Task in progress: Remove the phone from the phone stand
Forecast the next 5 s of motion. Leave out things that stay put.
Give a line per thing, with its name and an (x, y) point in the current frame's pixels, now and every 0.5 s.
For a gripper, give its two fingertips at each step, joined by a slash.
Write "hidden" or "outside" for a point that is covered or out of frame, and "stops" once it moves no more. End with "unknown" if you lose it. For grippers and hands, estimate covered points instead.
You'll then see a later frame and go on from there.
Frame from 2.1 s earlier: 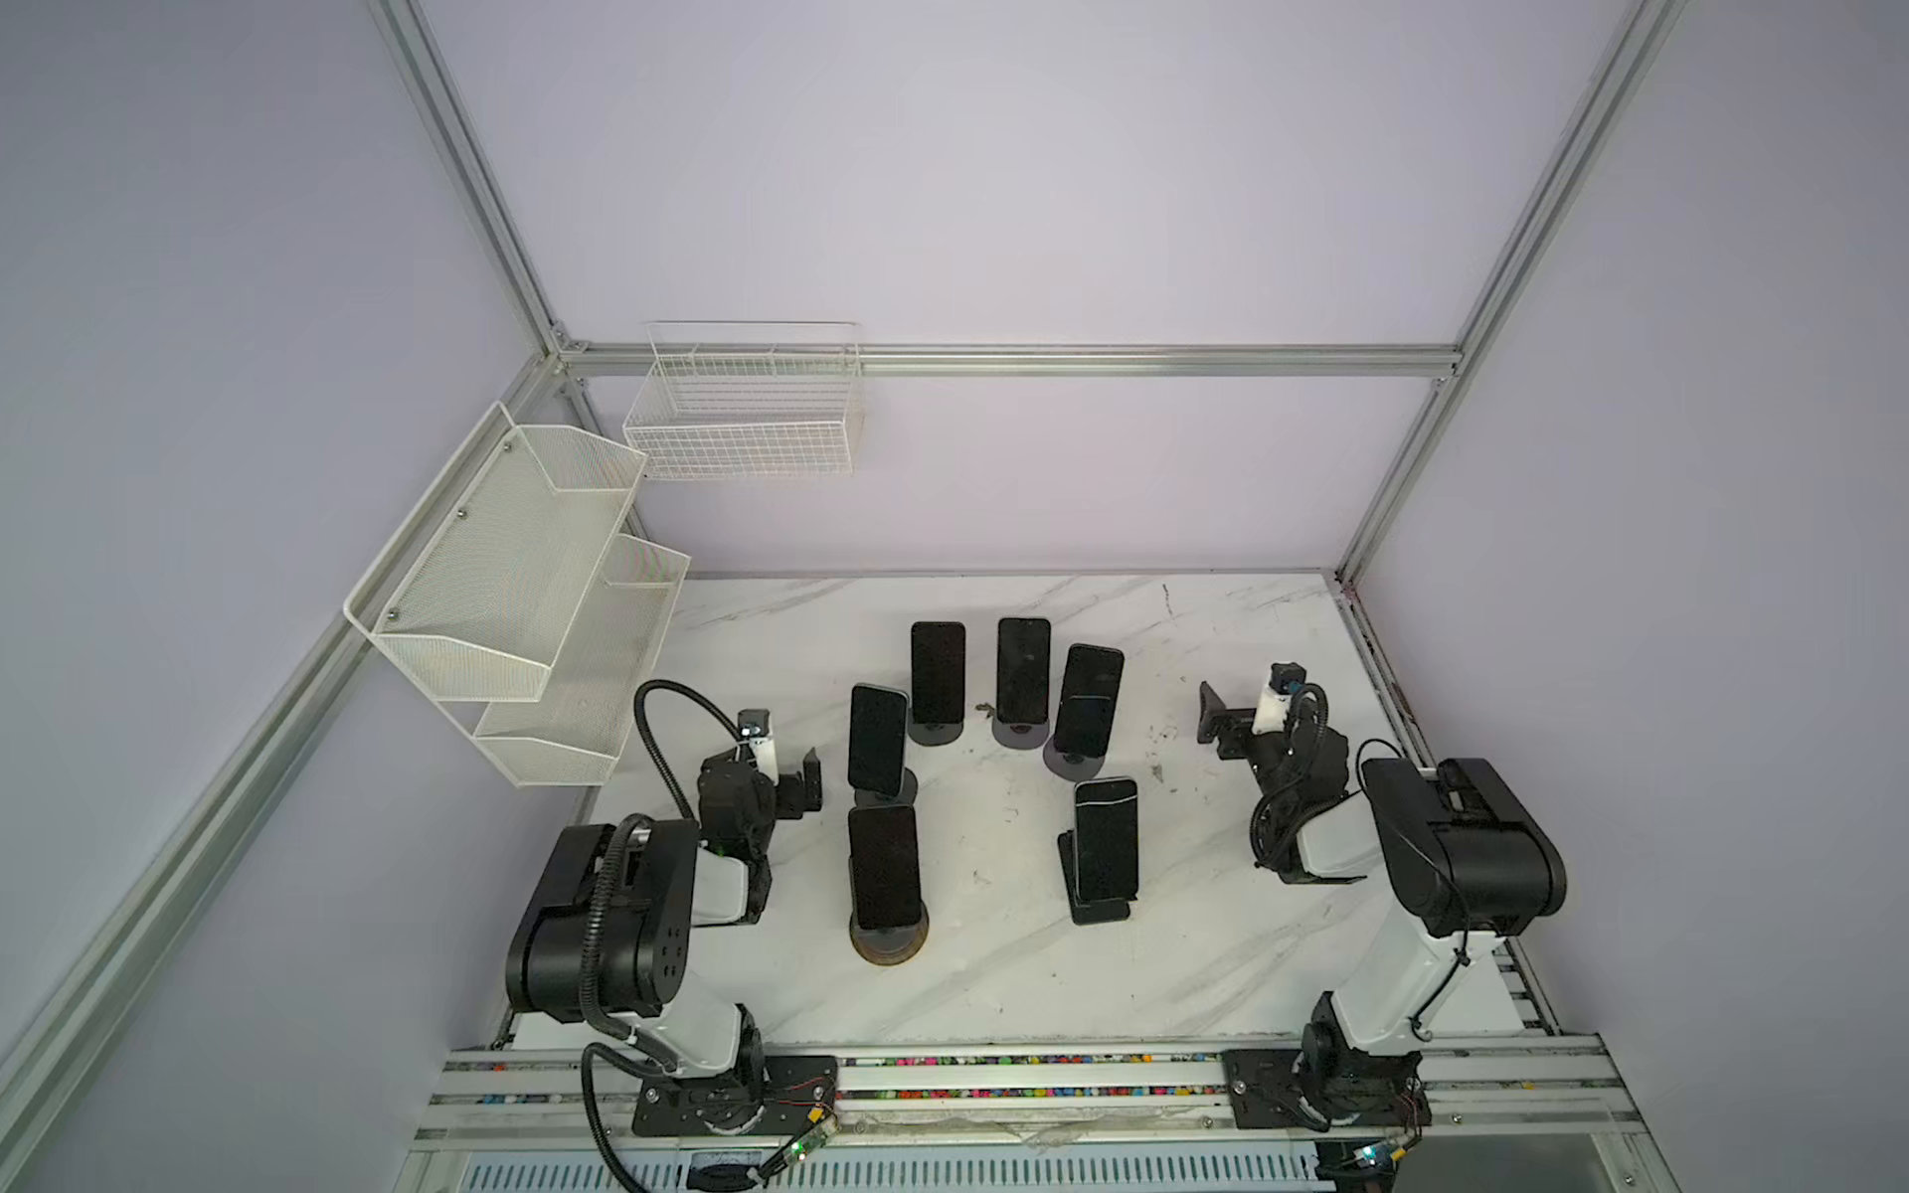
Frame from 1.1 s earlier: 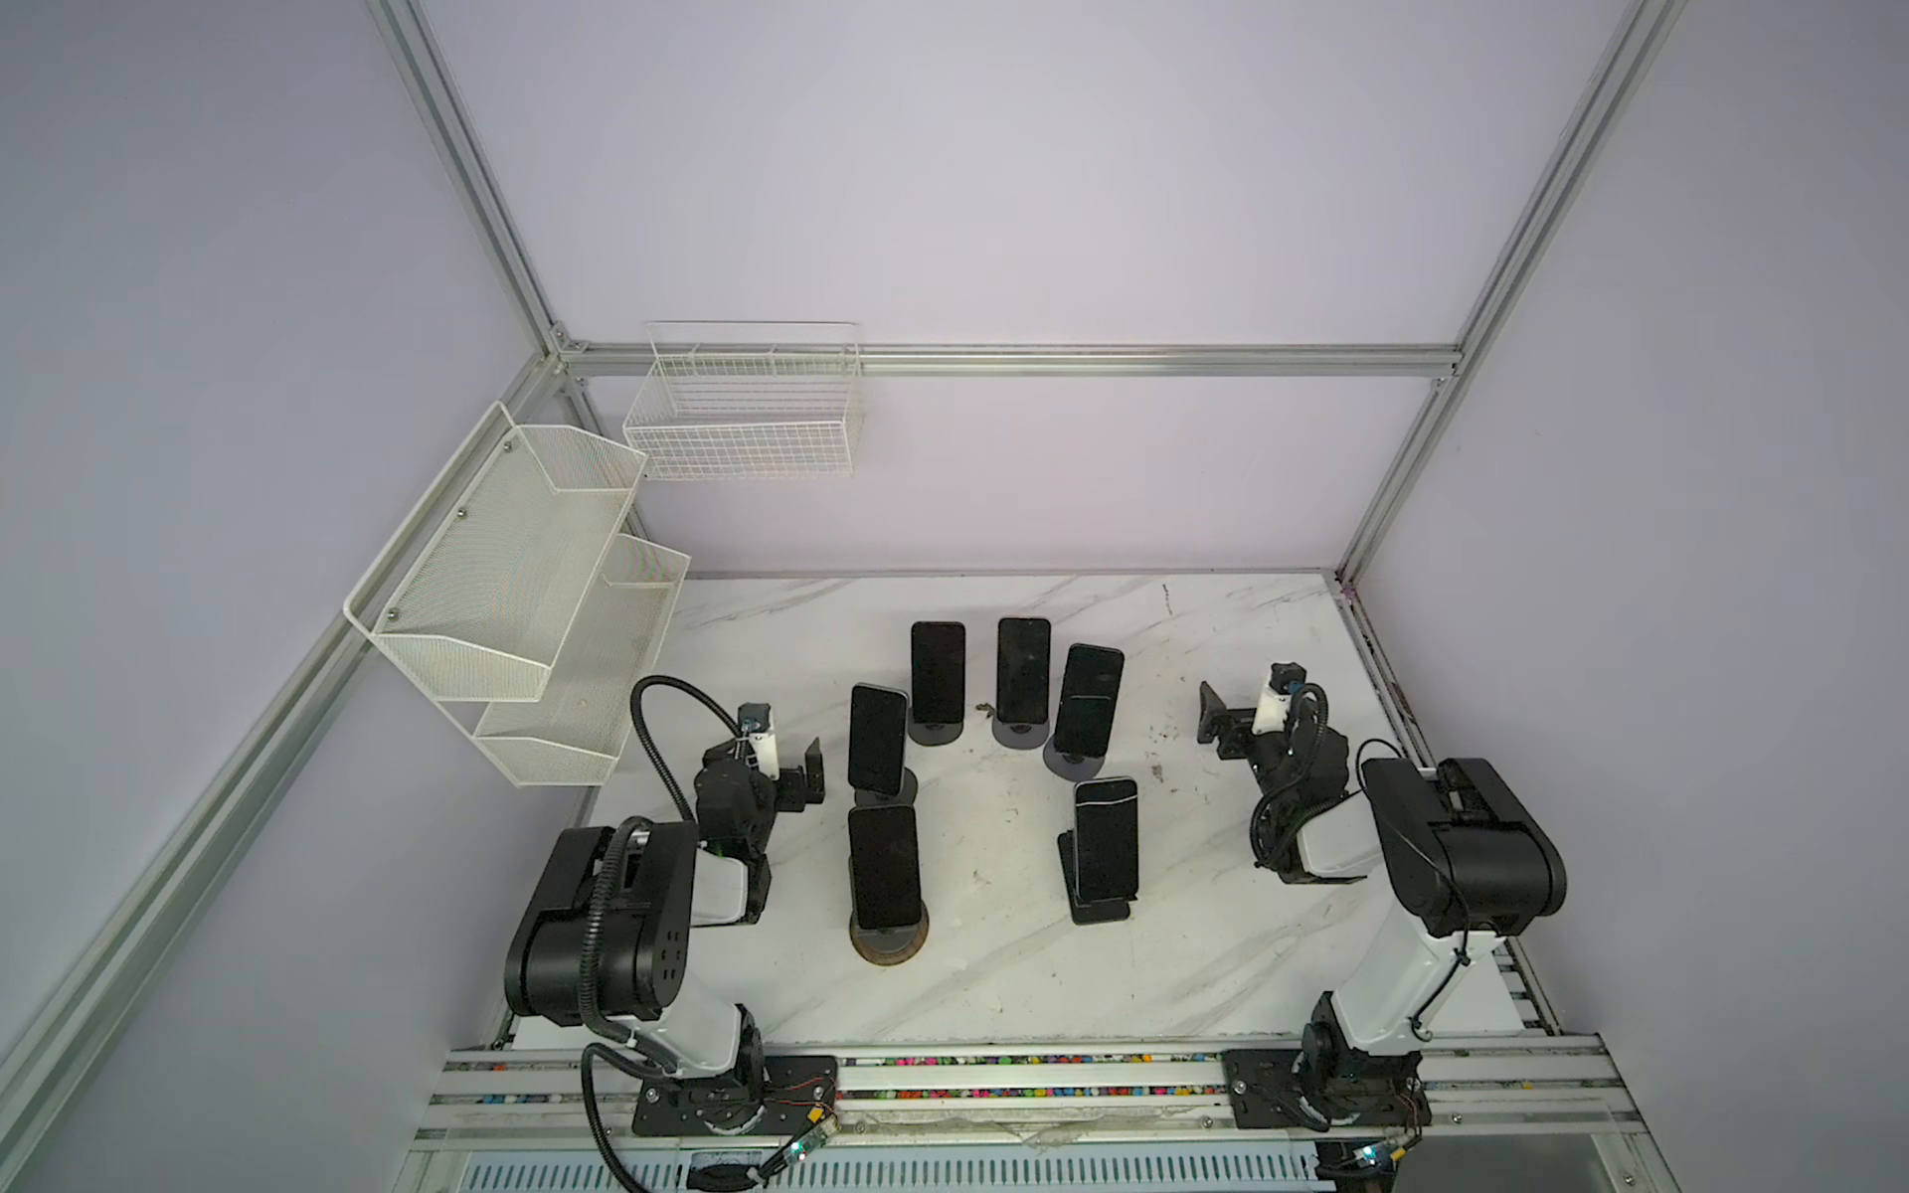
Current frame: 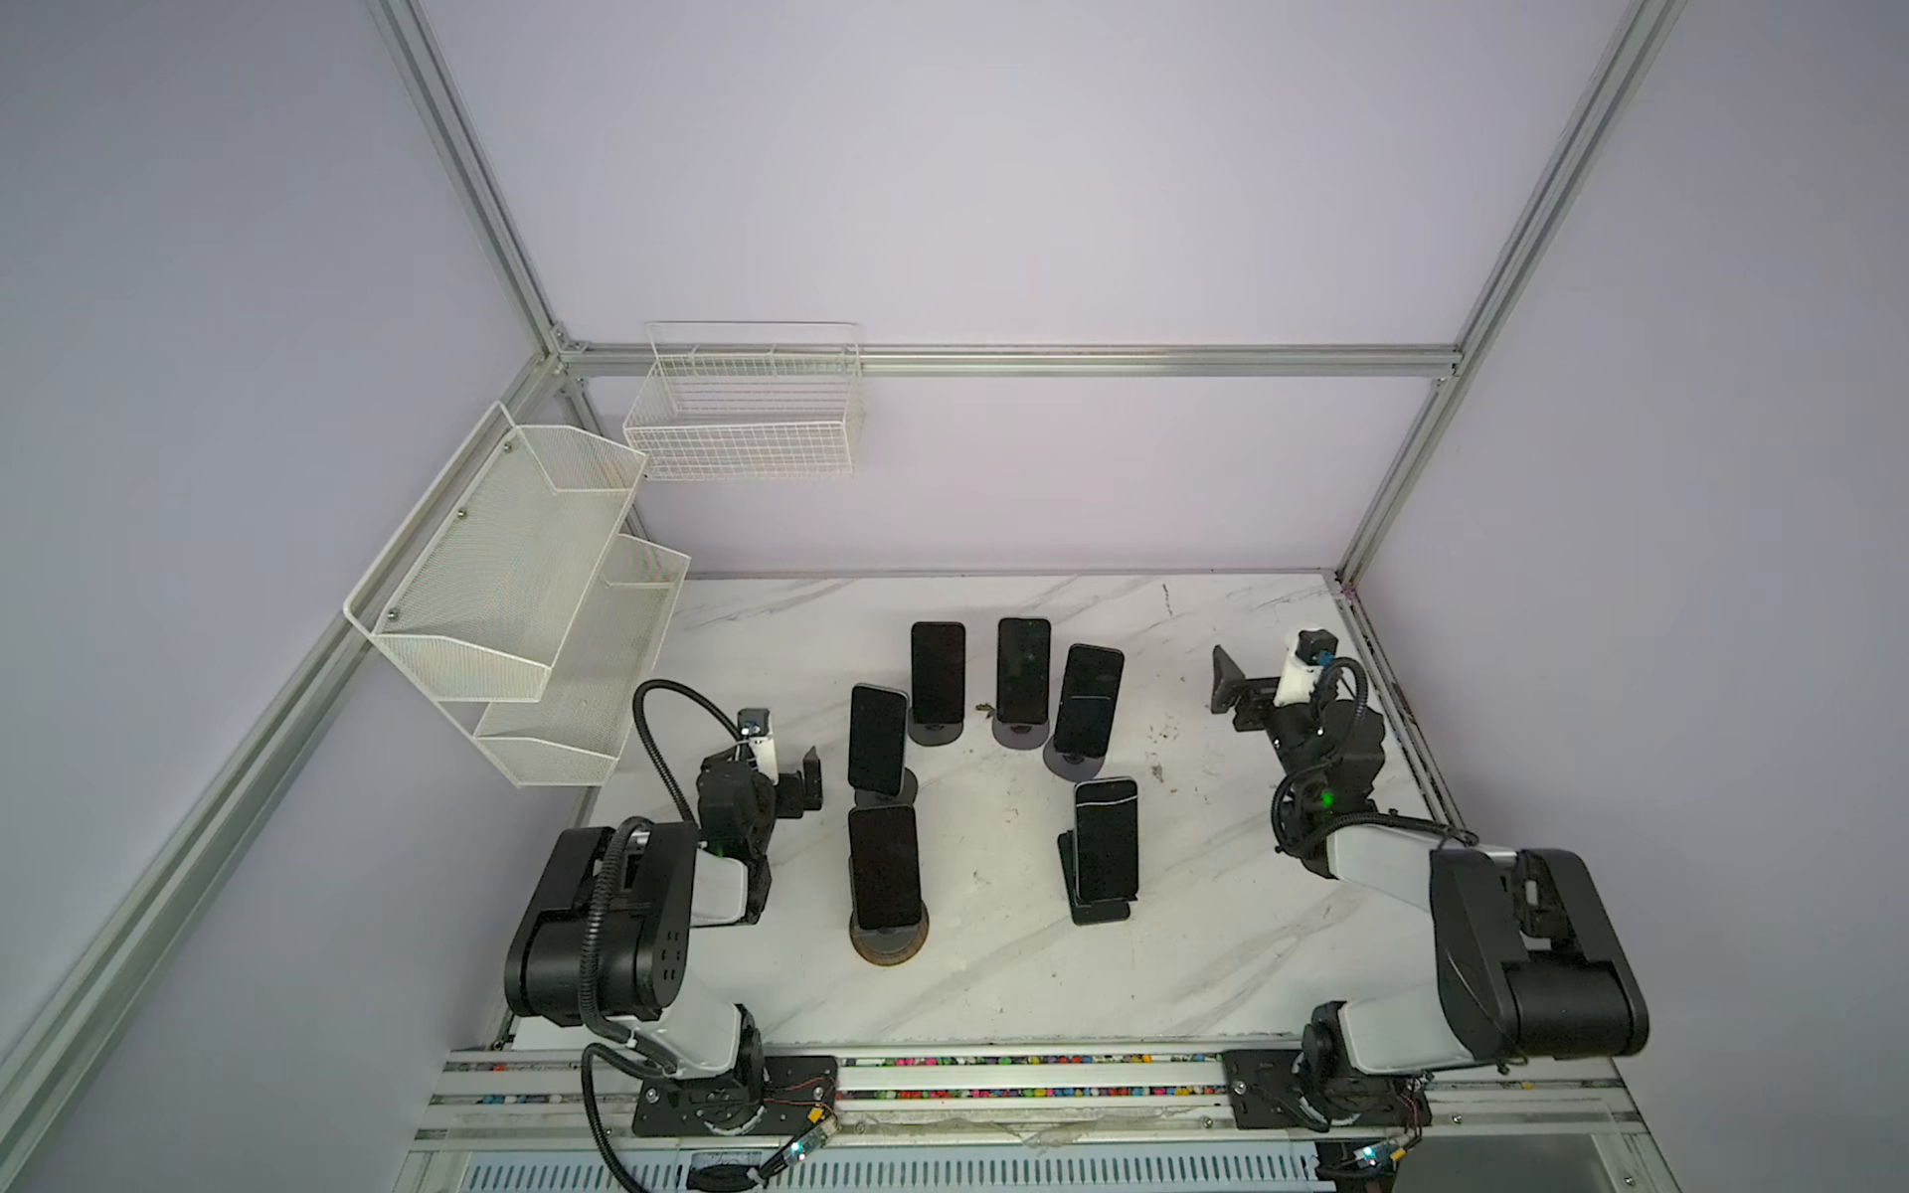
robot's right gripper: (1216, 650)/(1286, 644) (1253, 571)/(1306, 612) (1132, 607)/(1200, 634) (1072, 644)/(1145, 657) (1057, 641)/(1129, 656) (1057, 667)/(1125, 678) (1056, 673)/(1118, 680) (1054, 671)/(1120, 674) (1057, 671)/(1114, 672) (1061, 668)/(1115, 669) (1063, 640)/(1119, 643)

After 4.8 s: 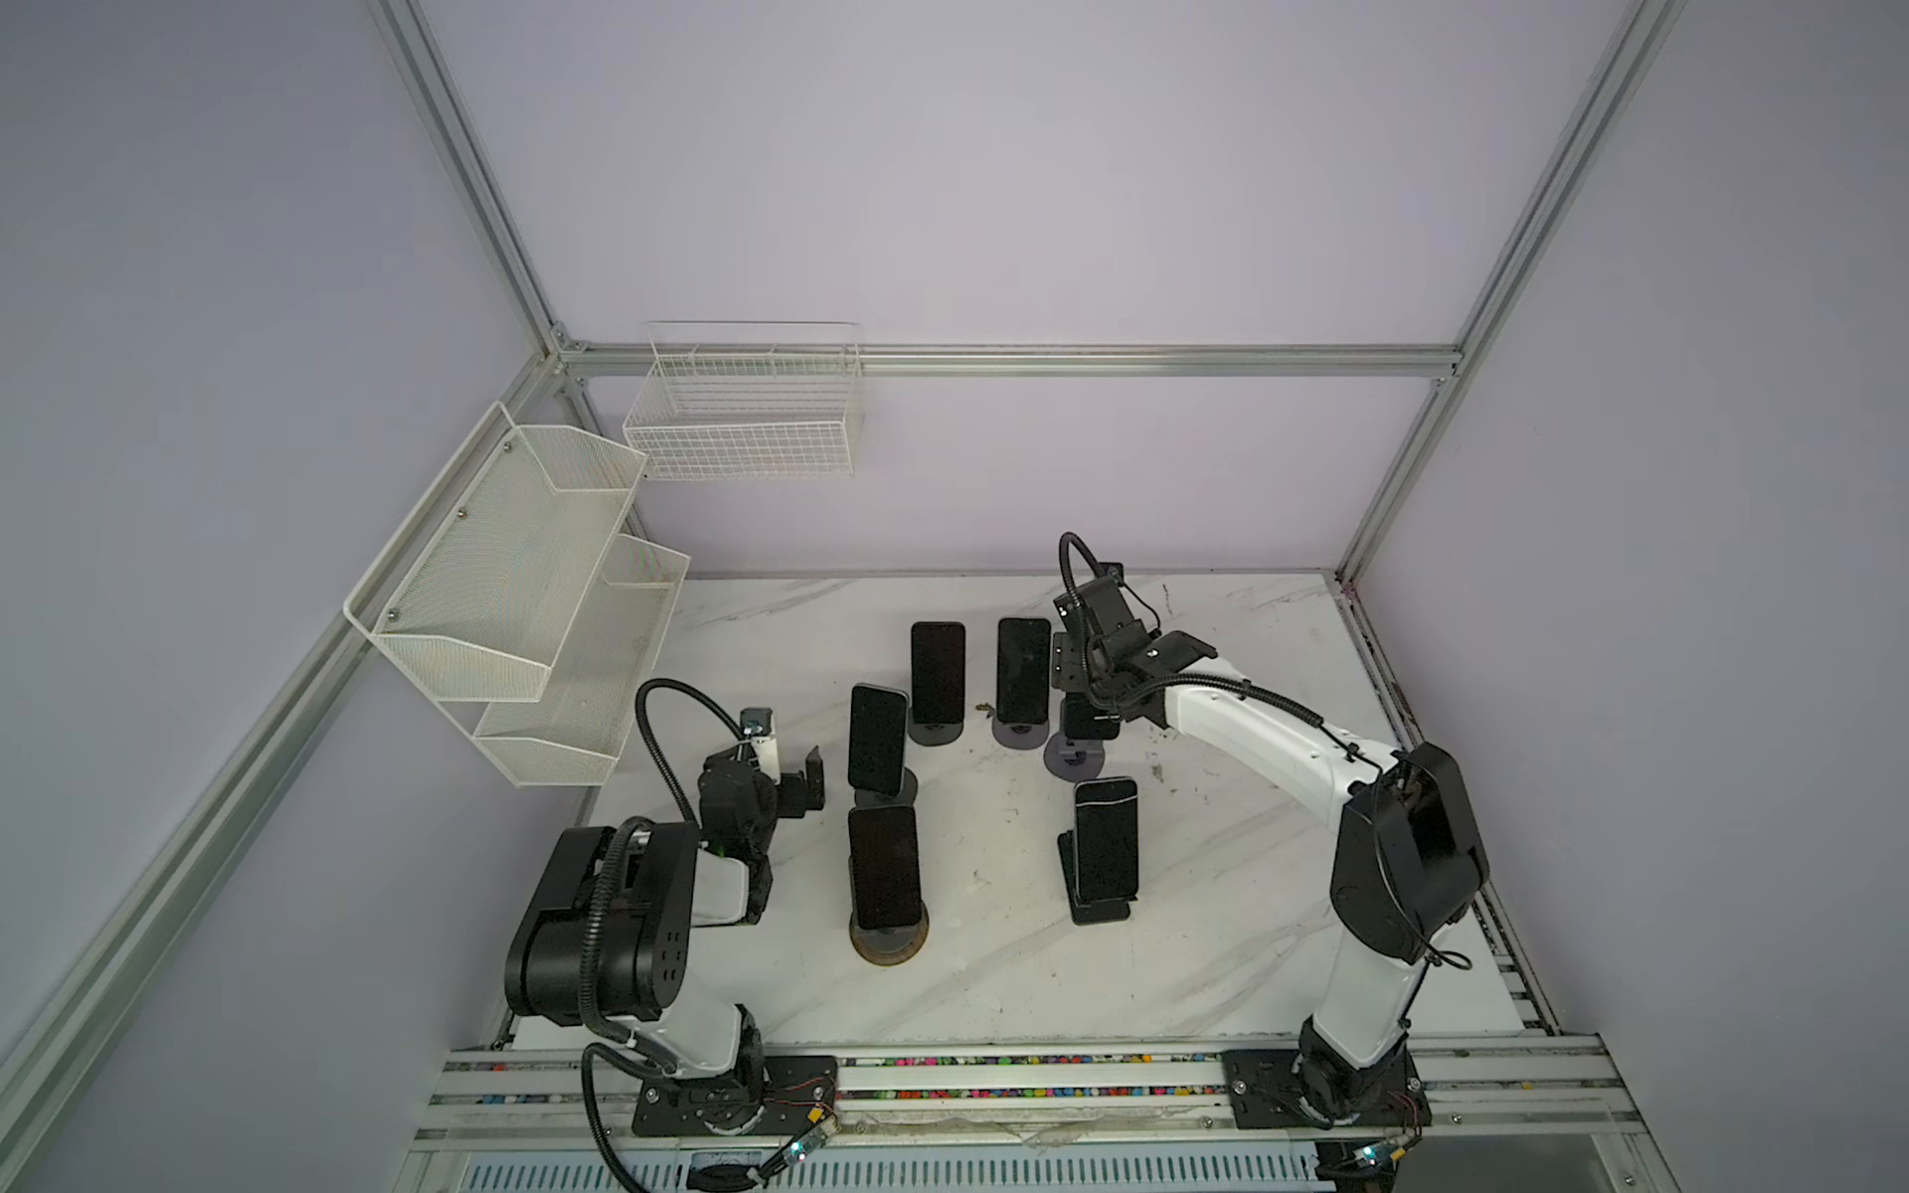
black smartphone: (1095, 686) (1092, 645) (1102, 601) (1144, 599) (1138, 625) (1137, 651) (1144, 675) stops
robot's left gripper: (745, 747)/(816, 750) (744, 743)/(815, 746) (735, 728)/(808, 730) (697, 731)/(773, 715) (675, 778)/(750, 746) (666, 777)/(739, 738) (675, 774)/(749, 740) (681, 781)/(755, 750) stops
robot's right gripper: (1064, 653)/(1119, 655) (1057, 609)/(1114, 614) (1083, 555)/(1138, 566) (1120, 562)/(1171, 575) (1104, 595)/(1153, 603) (1118, 630)/(1166, 632) (1116, 655)/(1163, 652) stops

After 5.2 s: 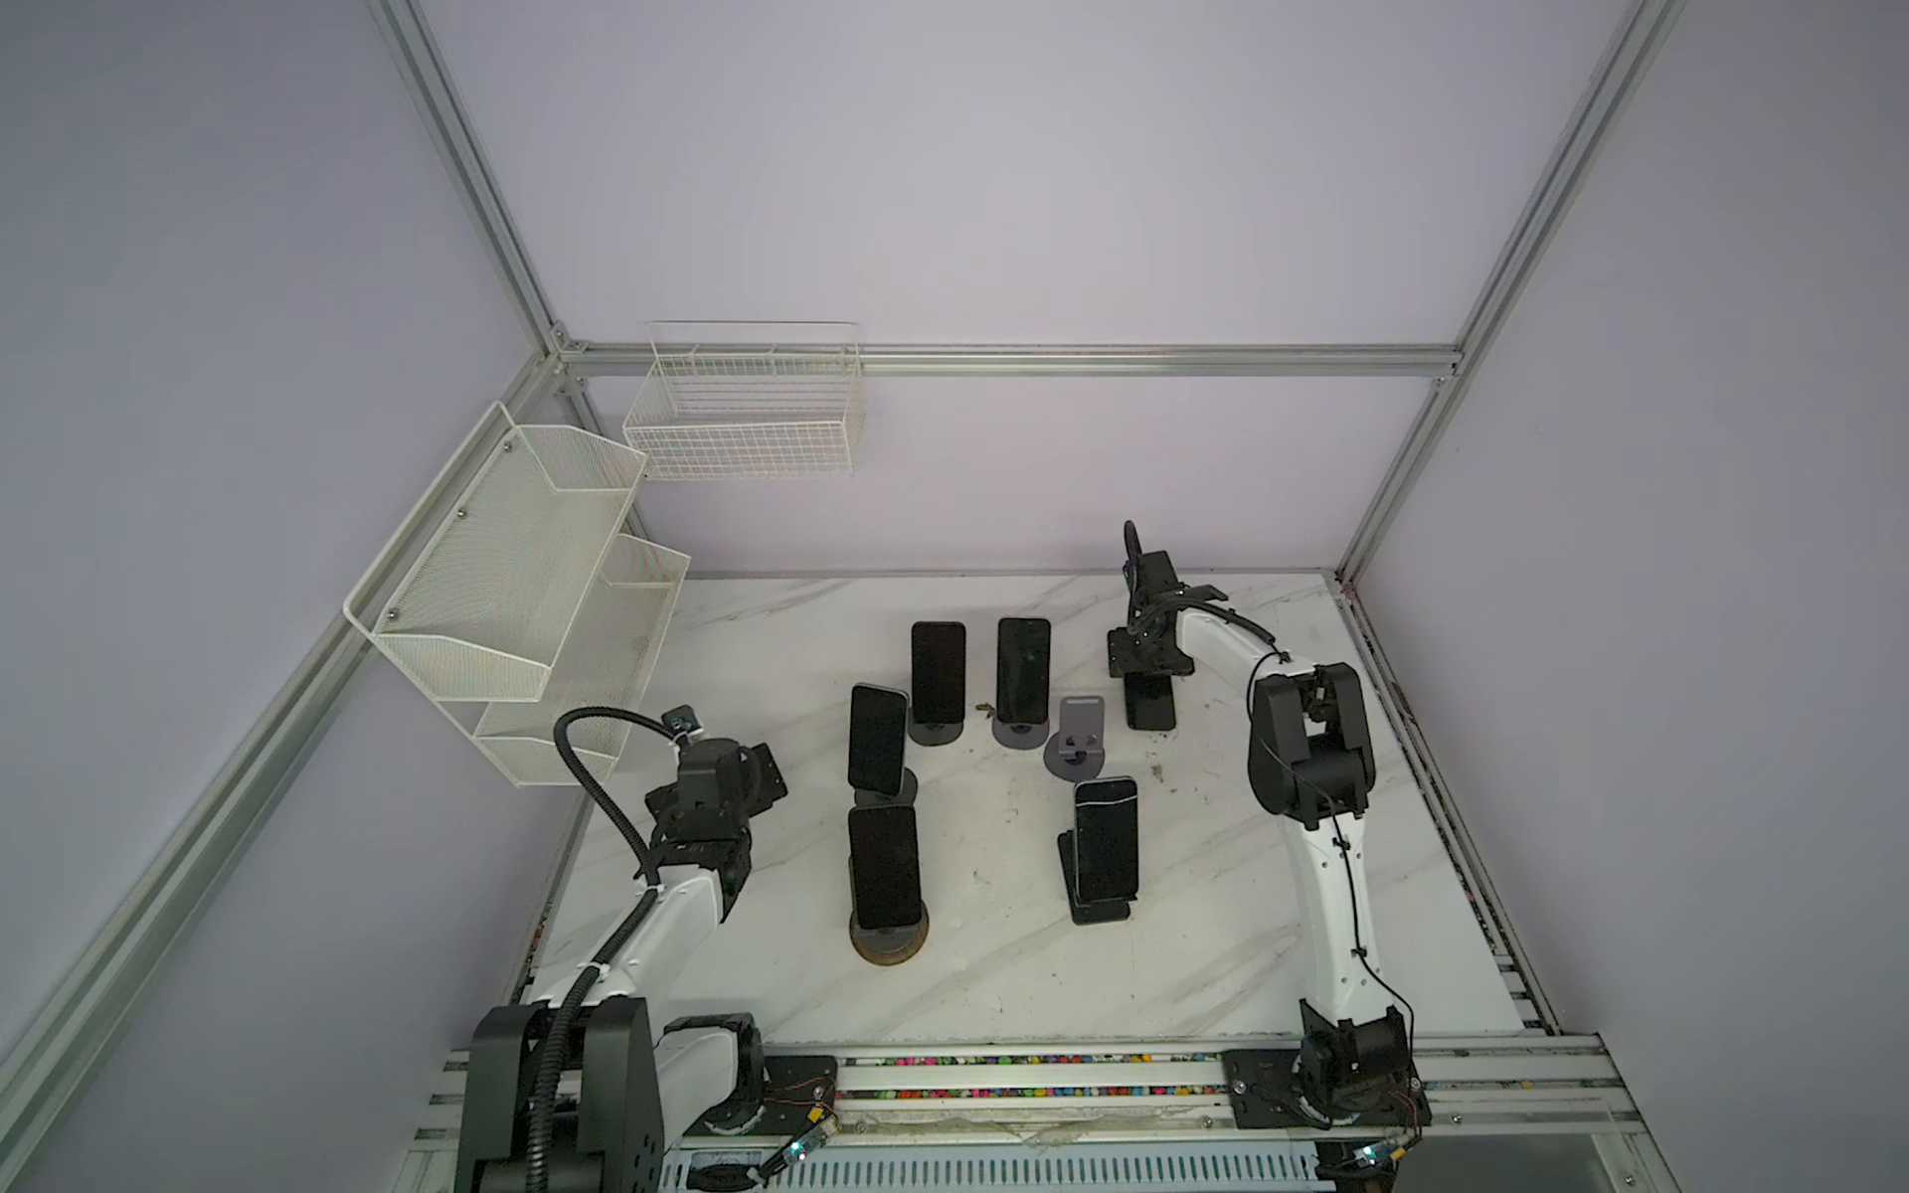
robot's left gripper: (681, 787)/(755, 755) (681, 789)/(755, 757) (674, 819)/(747, 782) (682, 791)/(757, 750) (728, 803)/(800, 766) (755, 776)/(823, 746) (794, 722)/(869, 710) (822, 711)/(898, 709) (849, 667)/(921, 684) stops
robot's right gripper: (1115, 668)/(1162, 666) (1112, 664)/(1160, 663) (1111, 663)/(1159, 663) (1115, 670)/(1166, 670) (1153, 618)/(1213, 626) (1180, 675)/(1249, 695) (1185, 730)/(1249, 748) (1178, 711)/(1241, 724) stops

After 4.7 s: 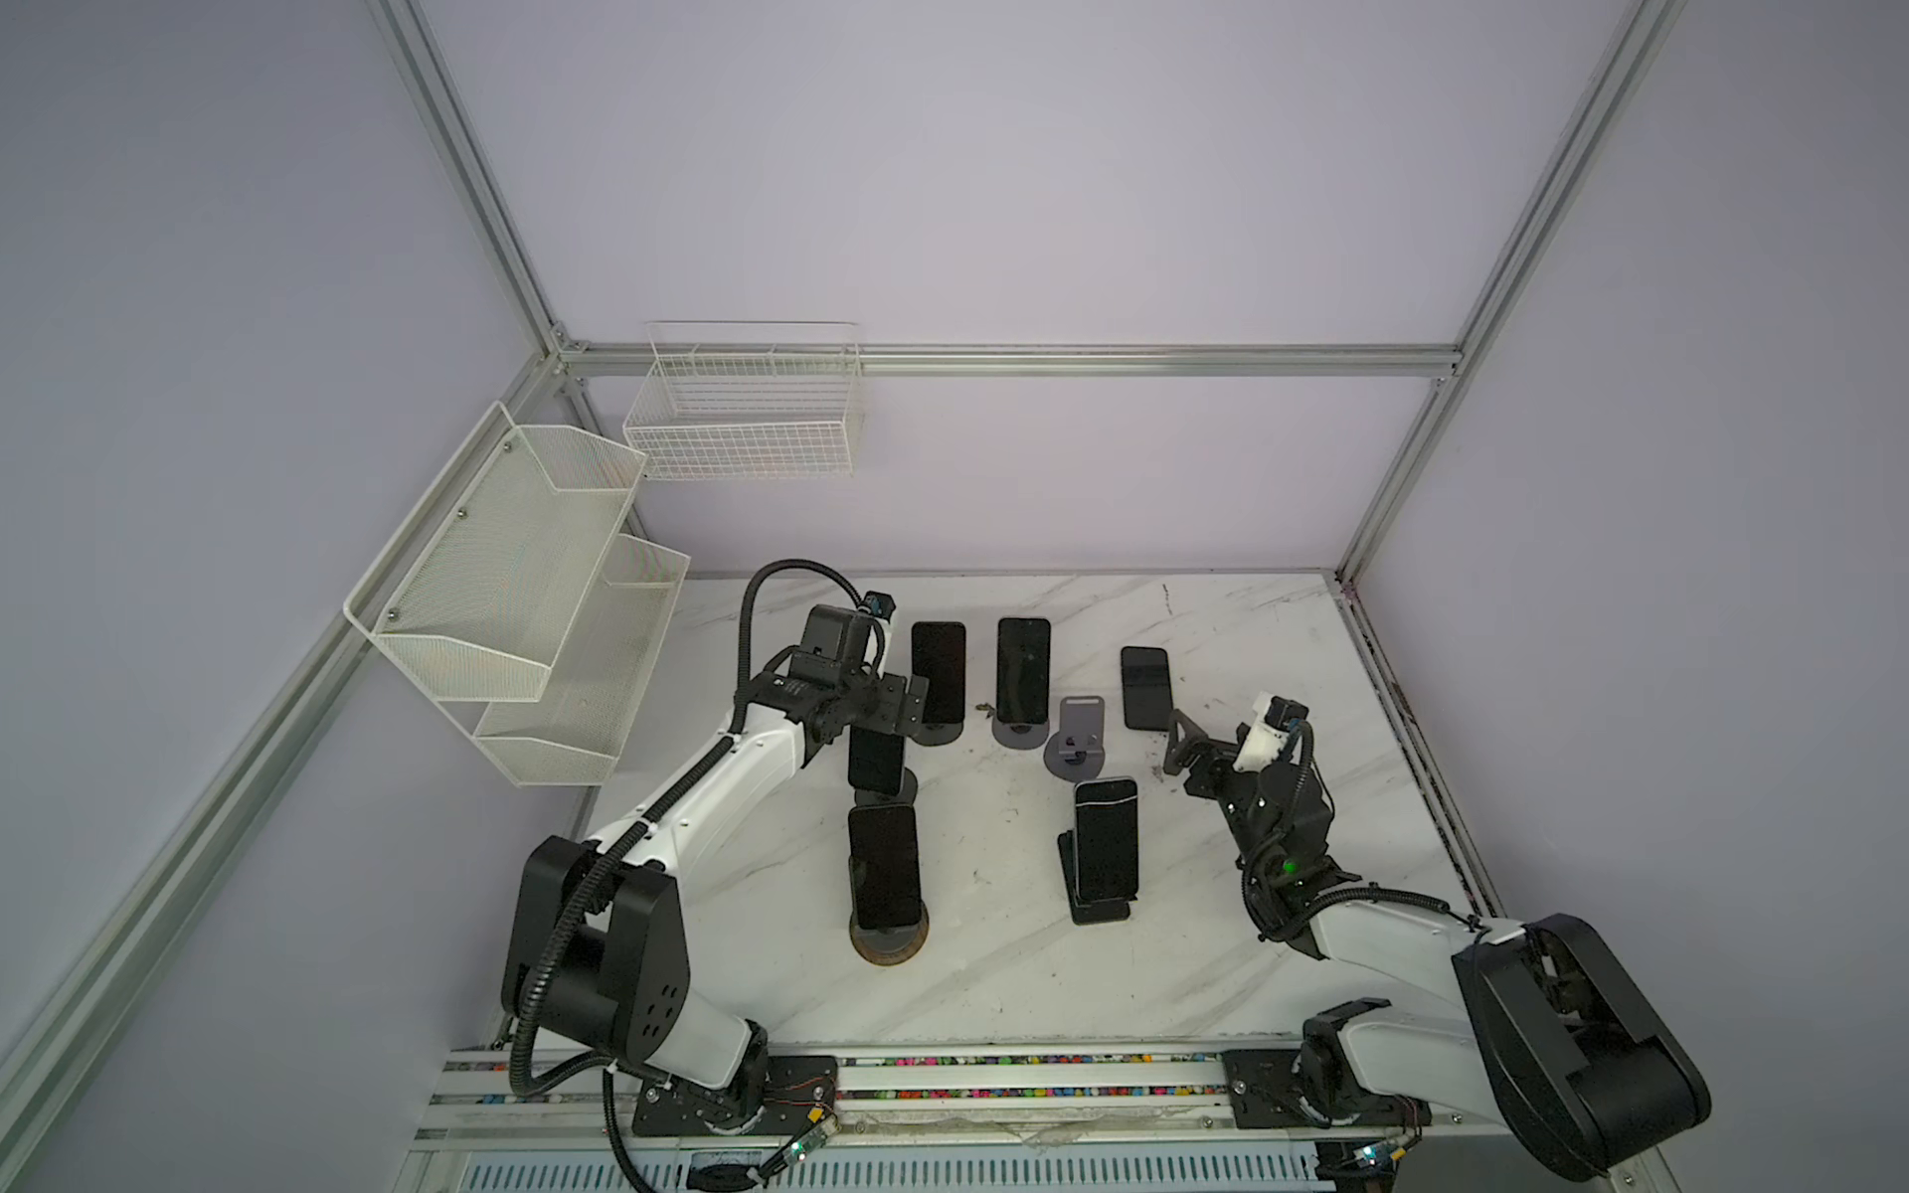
black smartphone: (877, 740) (877, 740) (877, 740) (877, 740) (879, 742) (870, 753) (860, 739) (828, 700) (814, 689) (830, 703) (849, 700)
robot's left gripper: (854, 680)/(923, 697) (847, 682)/(918, 696) (853, 707)/(918, 718) (860, 715)/(918, 726) (860, 717)/(911, 726) (852, 730)/(903, 739) (838, 710)/(892, 719) (816, 650)/(871, 659) (793, 673)/(844, 675) (808, 677)/(856, 675) (830, 674)/(874, 668)

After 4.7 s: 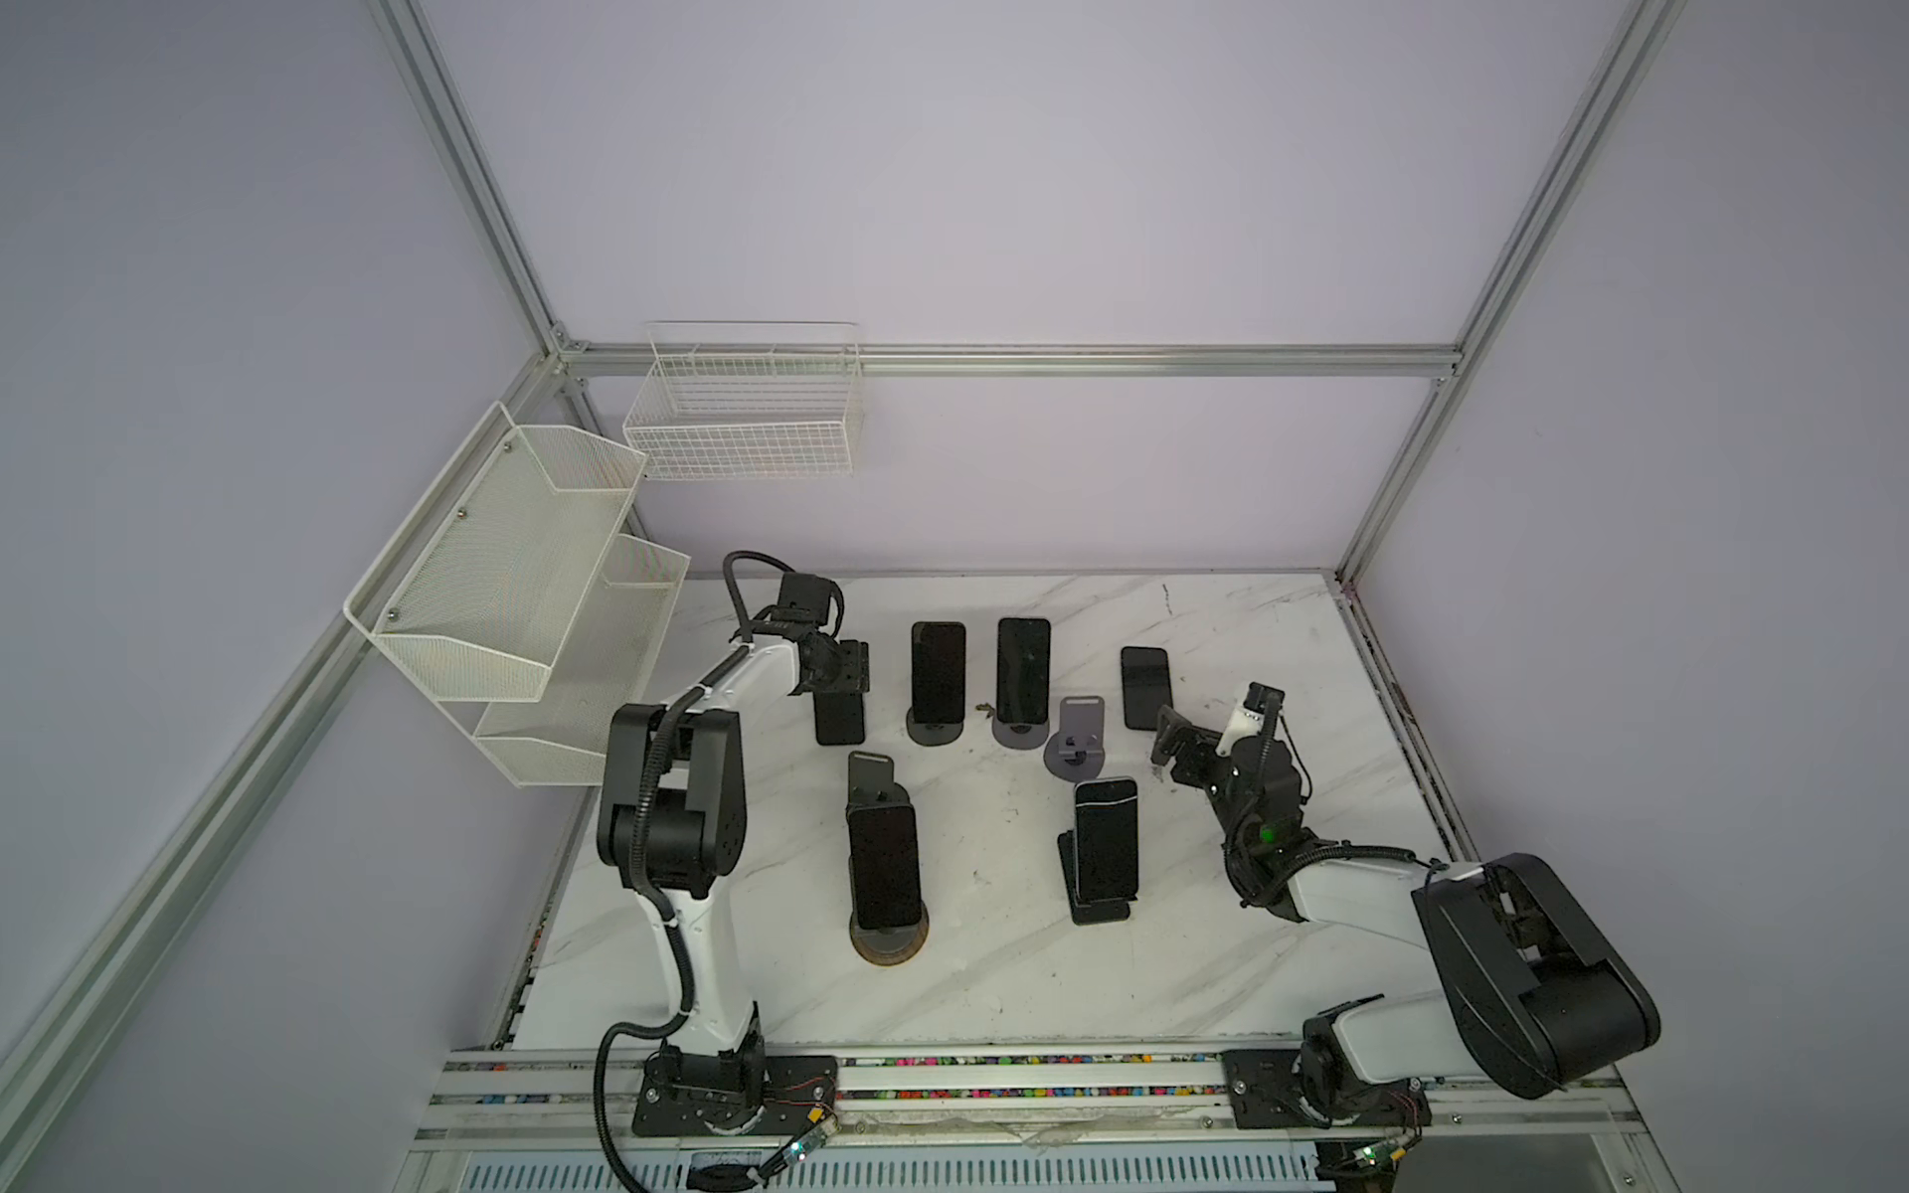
robot's left gripper: (820, 675)/(866, 672) (834, 679)/(878, 672) (855, 692)/(898, 687) (855, 693)/(898, 687) (855, 696)/(899, 692) (854, 696)/(901, 693) (853, 694)/(903, 690) (836, 675)/(892, 670) (796, 628)/(863, 621) (772, 717)/(851, 707) (823, 766)/(896, 756)

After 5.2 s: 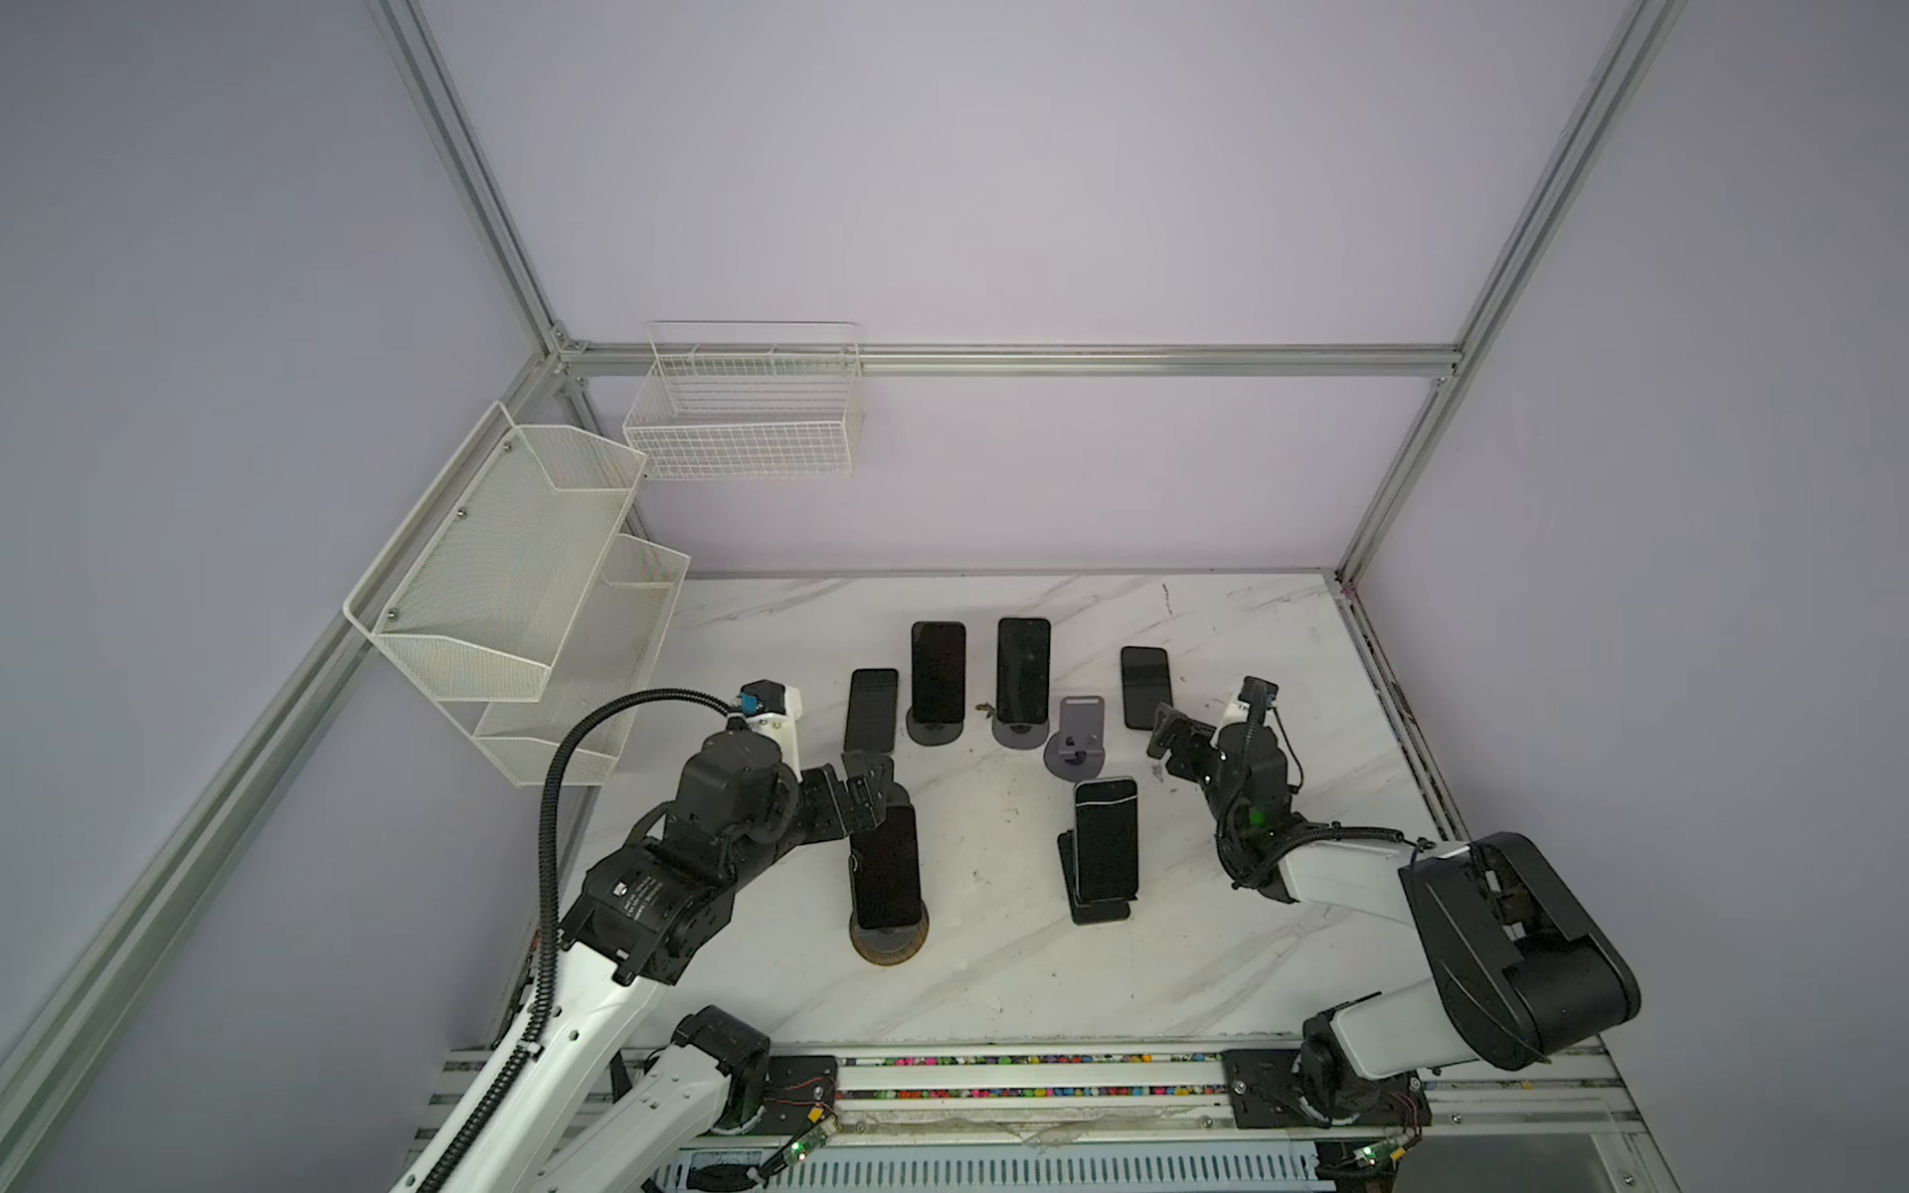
black smartphone: (886, 868) (886, 868) (886, 868) (886, 868) (884, 855) (872, 791) (861, 727) (830, 706) (787, 714) stops
robot's left gripper: (814, 779)/(890, 764) (835, 816)/(918, 807) (845, 833)/(929, 826) (851, 851)/(912, 848) (855, 840)/(916, 840) (857, 793)/(920, 795) (841, 704)/(902, 707) (784, 681)/(842, 679) (756, 693)/(809, 695) (761, 708)/(810, 711) (762, 711)/(809, 712)

